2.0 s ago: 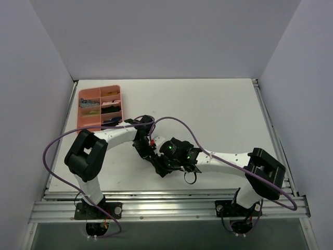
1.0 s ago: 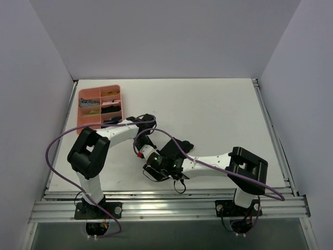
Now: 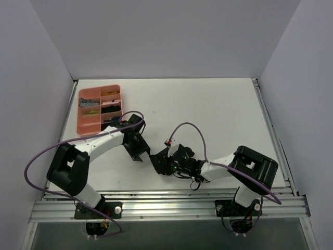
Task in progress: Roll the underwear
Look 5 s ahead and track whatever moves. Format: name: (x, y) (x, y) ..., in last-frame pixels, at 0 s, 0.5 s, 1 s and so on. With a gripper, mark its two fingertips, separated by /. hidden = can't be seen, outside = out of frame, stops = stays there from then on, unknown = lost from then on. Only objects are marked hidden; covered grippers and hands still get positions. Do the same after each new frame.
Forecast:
black underwear: (171, 158) (171, 159) (173, 159) (176, 160) (180, 163) (180, 161) (180, 161) (180, 161) (162, 163) (156, 164) (155, 164)
robot's left gripper: (142, 161)/(150, 155) (150, 159)/(157, 154) (154, 162)/(160, 158) (160, 161)/(162, 160) (163, 161)/(166, 161) (164, 161)/(167, 161) (164, 162)/(166, 161) (161, 163)/(164, 162) (138, 165)/(145, 159) (132, 168)/(141, 162) (134, 169)/(144, 161)
robot's right gripper: (158, 170)/(158, 169) (159, 170)/(160, 170) (161, 171)/(162, 171) (162, 171)/(165, 170) (167, 173)/(175, 171) (161, 170)/(169, 166) (159, 169)/(166, 164) (163, 169)/(165, 168) (146, 173)/(148, 172) (145, 174)/(146, 173) (145, 174)/(146, 174)

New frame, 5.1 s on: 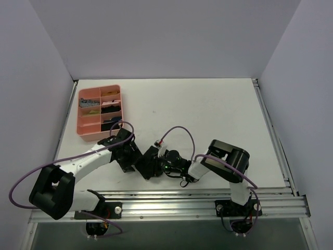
black underwear: (155, 164) (158, 164) (162, 164) (163, 163) (163, 163) (161, 164) (158, 164) (158, 163) (162, 163) (167, 163) (167, 162)
robot's left gripper: (134, 170)/(145, 162) (144, 168)/(146, 167) (147, 167)/(150, 166) (147, 167)/(150, 166) (147, 167)/(150, 166) (139, 165)/(147, 160) (137, 167)/(146, 161) (143, 166)/(152, 161) (150, 165)/(154, 163) (153, 165)/(157, 164) (153, 165)/(157, 164)
robot's right gripper: (144, 174)/(145, 174) (147, 173)/(150, 171) (154, 171)/(161, 166) (148, 176)/(155, 169) (147, 177)/(152, 170) (153, 174)/(154, 173) (153, 173)/(154, 172) (151, 172)/(152, 172) (154, 171)/(159, 169) (152, 173)/(159, 167) (152, 173)/(158, 167)

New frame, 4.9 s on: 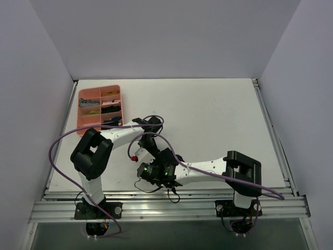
black underwear: (167, 162) (167, 162) (160, 159) (156, 157) (156, 157) (159, 157) (159, 158) (159, 159) (158, 160) (156, 161) (154, 160)
robot's left gripper: (153, 165)/(157, 164) (150, 164)/(156, 162) (137, 158)/(146, 154) (138, 161)/(148, 156) (141, 161)/(150, 156) (149, 158)/(150, 158) (150, 159)/(151, 159) (150, 160)/(151, 160) (149, 162)/(151, 161) (138, 160)/(148, 155) (137, 163)/(147, 158)
robot's right gripper: (151, 174)/(158, 167) (156, 170)/(157, 170) (155, 166)/(156, 165) (154, 167)/(155, 166) (154, 167)/(154, 166) (158, 165)/(162, 164) (150, 167)/(157, 161) stops

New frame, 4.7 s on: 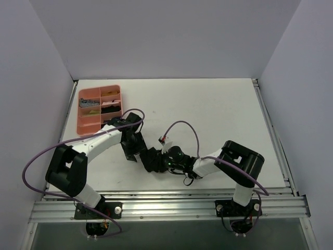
robot's left gripper: (137, 161)/(147, 156) (138, 163)/(148, 158) (143, 161)/(148, 158) (151, 159)/(153, 158) (153, 159)/(155, 158) (153, 159)/(155, 158) (148, 161)/(154, 158) (137, 155)/(145, 150) (144, 154)/(153, 150) (144, 157)/(154, 154) (143, 157)/(152, 154)
robot's right gripper: (150, 168)/(151, 167) (150, 168)/(151, 168) (150, 168)/(151, 167) (154, 166)/(161, 163) (150, 168)/(158, 163) (150, 167)/(158, 161) (155, 165)/(155, 164) stops

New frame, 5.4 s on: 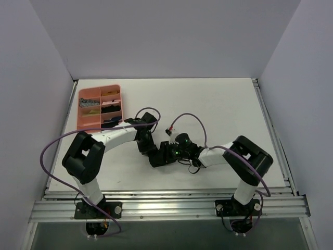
black underwear: (160, 157) (161, 159) (159, 161) (159, 162) (153, 162) (153, 162) (154, 160) (155, 158) stops
robot's left gripper: (150, 156)/(154, 155) (153, 158)/(156, 157) (152, 158)/(156, 157) (151, 160)/(155, 159) (137, 160)/(145, 156) (135, 163)/(144, 159) (141, 162)/(150, 158) (144, 161)/(152, 157) (144, 161)/(152, 157) (138, 156)/(147, 152) (140, 159)/(150, 154)
robot's right gripper: (156, 162)/(159, 161) (157, 166)/(164, 162) (152, 167)/(160, 162) (156, 168)/(156, 168) (155, 171)/(155, 171) (154, 171)/(154, 171) (155, 173)/(156, 173) (155, 163)/(161, 160) (154, 161)/(159, 156) (157, 158)/(158, 157) (157, 159)/(158, 159)

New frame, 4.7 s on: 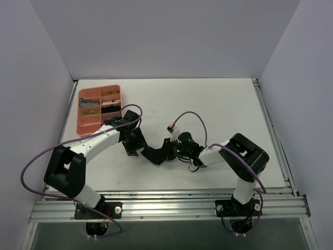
black underwear: (155, 156) (156, 156) (157, 157) (158, 157) (160, 157) (162, 158) (163, 158) (162, 158) (160, 158) stops
robot's left gripper: (138, 155)/(147, 150) (141, 160)/(151, 155) (147, 158)/(152, 155) (151, 156)/(151, 156) (155, 156)/(155, 156) (155, 156)/(155, 156) (155, 156)/(156, 156) (155, 156)/(156, 156) (155, 156)/(155, 156) (150, 143)/(156, 140) (104, 130)/(110, 125)
robot's right gripper: (157, 158)/(158, 158) (158, 160)/(158, 160) (158, 160)/(159, 160) (156, 159)/(159, 159) (158, 161)/(163, 159) (163, 160)/(170, 158) (164, 157)/(173, 155) (159, 160)/(167, 159) (161, 160)/(163, 160) (163, 162)/(164, 161) (163, 155)/(164, 155)

